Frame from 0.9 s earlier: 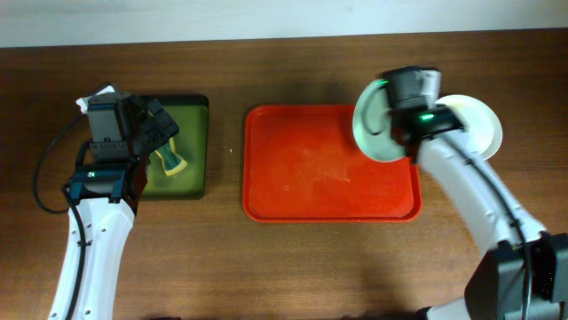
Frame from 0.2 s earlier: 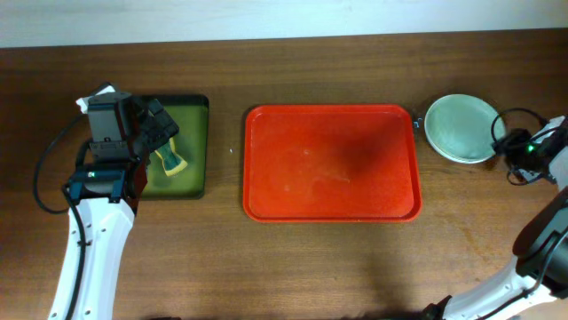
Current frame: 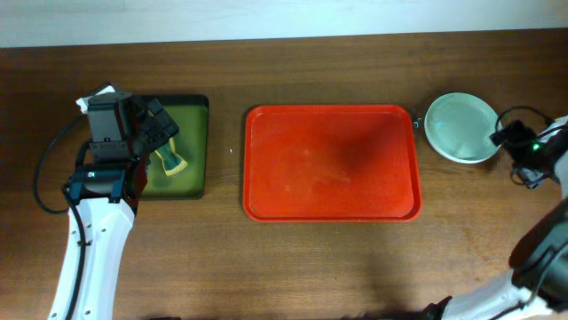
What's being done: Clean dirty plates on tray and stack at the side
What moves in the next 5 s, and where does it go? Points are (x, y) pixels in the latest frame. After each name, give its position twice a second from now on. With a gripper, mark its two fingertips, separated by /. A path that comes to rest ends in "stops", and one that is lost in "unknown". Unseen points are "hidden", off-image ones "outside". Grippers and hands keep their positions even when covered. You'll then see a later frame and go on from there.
robot's left gripper: (119, 137)/(159, 111) (119, 137)/(159, 111) (119, 137)/(159, 111) (119, 137)/(159, 111) (119, 137)/(159, 111) (119, 139)/(160, 113) (119, 139)/(160, 113) (119, 139)/(160, 113) (107, 153)/(153, 131) (123, 195)/(176, 190) (132, 206)/(181, 200)
robot's right gripper: (492, 136)/(516, 167) (467, 172)/(498, 207) (442, 202)/(474, 236) (384, 206)/(428, 198) (379, 202)/(421, 189) (388, 196)/(431, 190) (397, 194)/(443, 190) stops

